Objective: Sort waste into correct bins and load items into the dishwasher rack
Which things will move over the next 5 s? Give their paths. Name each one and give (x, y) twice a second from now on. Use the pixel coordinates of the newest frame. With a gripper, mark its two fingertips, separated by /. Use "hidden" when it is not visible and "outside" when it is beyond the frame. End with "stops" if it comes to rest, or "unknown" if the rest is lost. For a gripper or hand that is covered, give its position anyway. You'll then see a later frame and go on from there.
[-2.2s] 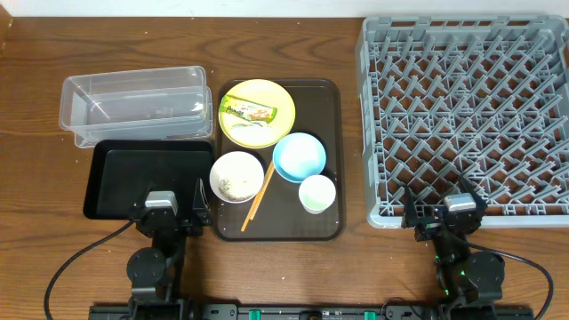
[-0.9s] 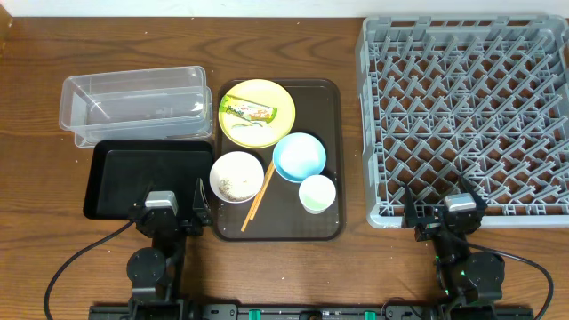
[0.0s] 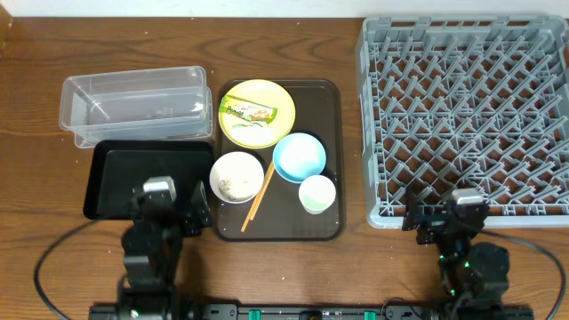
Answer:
crumpled white napkin: (250, 131) (250, 131) (250, 131) (252, 130) hidden hidden hidden (188, 118) (188, 122) stops
robot's left gripper: (157, 188)/(200, 183) (164, 174)/(207, 167) (171, 144)/(214, 138) (216, 102)/(256, 112) (231, 123)/(264, 134) (240, 135)/(256, 141) (239, 116)/(248, 119) (154, 87)/(180, 86) (198, 86)/(236, 84) (239, 116)/(273, 100) (240, 123)/(267, 104)
robot's right gripper: (408, 187)/(456, 183) (410, 175)/(458, 173) (406, 169)/(454, 168) stops

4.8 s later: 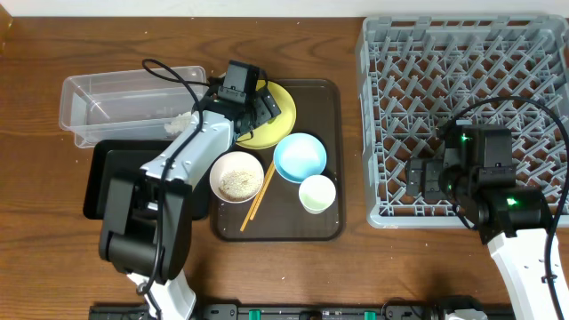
yellow-green snack wrapper: hidden hidden hidden (256, 110) (250, 108) (244, 119) (244, 119) (244, 119) (245, 121) hidden (154, 103)
robot's left gripper: (238, 124)/(269, 104) (240, 125)/(266, 107) (245, 116)/(262, 102) (252, 110)/(253, 109) (247, 96)/(248, 95) (193, 83)/(203, 77) (226, 114)/(252, 112) (232, 129)/(257, 129) (245, 126)/(247, 126) (179, 87)/(181, 86) (144, 99)/(159, 82)

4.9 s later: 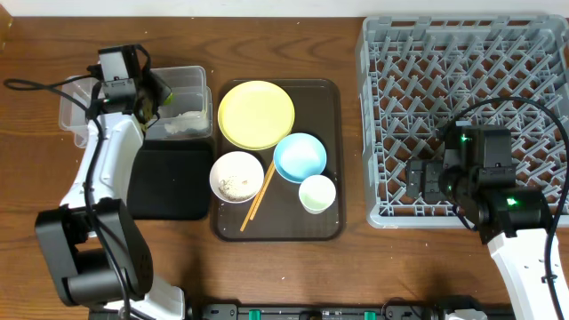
pinkish white bowl: (236, 177) (236, 177) (236, 177) (236, 177) (231, 176) (206, 167) (182, 162) (169, 156) (165, 154) stops
white rice: (237, 184) (237, 184) (237, 184) (237, 184) (233, 183) (208, 174) (179, 172) (164, 182) (160, 188) stops
robot's left gripper: (143, 98)/(157, 83) (166, 118)/(186, 102) (236, 157)/(260, 153) (252, 175)/(266, 174) (259, 176)/(259, 176) (239, 156)/(240, 156) (191, 149)/(192, 149) (169, 143)/(169, 142) (156, 141)/(156, 140) stops

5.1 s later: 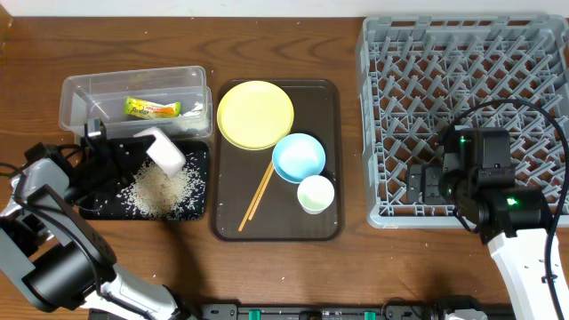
pinkish white bowl: (161, 151) (188, 158) (224, 172) (235, 176) (236, 177) hidden hidden hidden hidden (236, 177) (236, 177)
white cup: (316, 195) (316, 195) (316, 195) (316, 195) (316, 195) (315, 195) (313, 197) (320, 177) (326, 157) (330, 147) (329, 147)
robot's left gripper: (154, 138)/(154, 138) (192, 142)/(192, 142) (253, 172)/(254, 172) (248, 179)/(262, 180) (264, 172)/(284, 176) (291, 193)/(310, 200) (297, 192)/(298, 192) (290, 126)/(290, 126) (313, 146)/(313, 146) (318, 151)/(318, 151) (317, 152)/(319, 149)
robot's right gripper: (406, 175)/(454, 175) (406, 175)/(454, 175) (406, 175)/(454, 175) (406, 176)/(454, 176) (406, 176)/(454, 176) (406, 177)/(454, 177) (406, 175)/(454, 175) (363, 166)/(397, 154) (338, 169)/(352, 138) (330, 170)/(335, 141) (330, 166)/(335, 145)

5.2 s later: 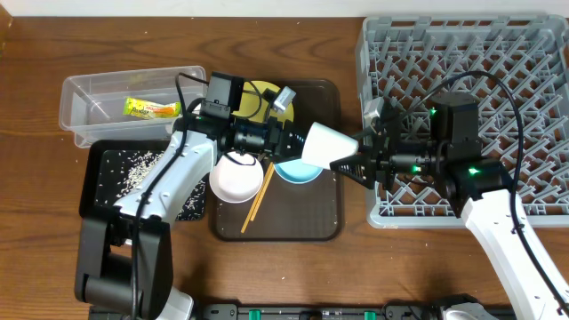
white cup: (329, 148) (389, 145) (473, 140) (470, 147) (472, 144) (474, 140) (467, 148) stops
robot's left gripper: (312, 151)/(319, 147) (243, 163)/(264, 156) (208, 155)/(237, 149) (206, 156)/(236, 150) (206, 156)/(236, 150) (207, 158)/(236, 152) (207, 159)/(236, 153) (205, 161)/(238, 154) (189, 168)/(223, 160) (169, 177)/(205, 161) (168, 177)/(204, 161)
robot's right gripper: (332, 163)/(340, 145) (385, 143)/(408, 138) (465, 144)/(492, 152) (466, 140)/(492, 147) (467, 139)/(493, 147) (470, 132)/(496, 140) (457, 142)/(491, 152) (448, 135)/(485, 147) (374, 124)/(408, 120) (313, 147)/(338, 139) (325, 157)/(325, 157)

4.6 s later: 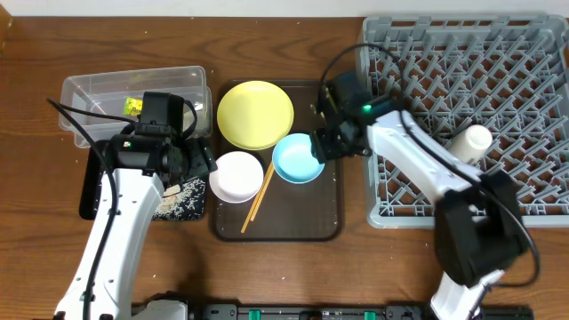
light blue bowl: (299, 157) (307, 157) (373, 62) hidden hidden hidden (405, 37) (394, 47) hidden hidden (386, 71)
robot's left gripper: (169, 177)/(205, 161) (168, 177)/(204, 161) (168, 177)/(204, 161) (168, 177)/(204, 161) (168, 177)/(204, 161) (170, 177)/(206, 161) (170, 178)/(207, 161) (170, 178)/(207, 161) (170, 178)/(207, 161) (168, 182)/(205, 165) (132, 201)/(164, 174)
robot's right gripper: (314, 153)/(335, 147) (329, 150)/(329, 150) (408, 55)/(408, 55) (471, 16)/(471, 16) (445, 37)/(445, 37) (441, 37)/(441, 37) (427, 30)/(427, 30) (412, 44)/(425, 40) (391, 71)/(416, 63) (332, 105)/(361, 97) (265, 162)/(288, 151)

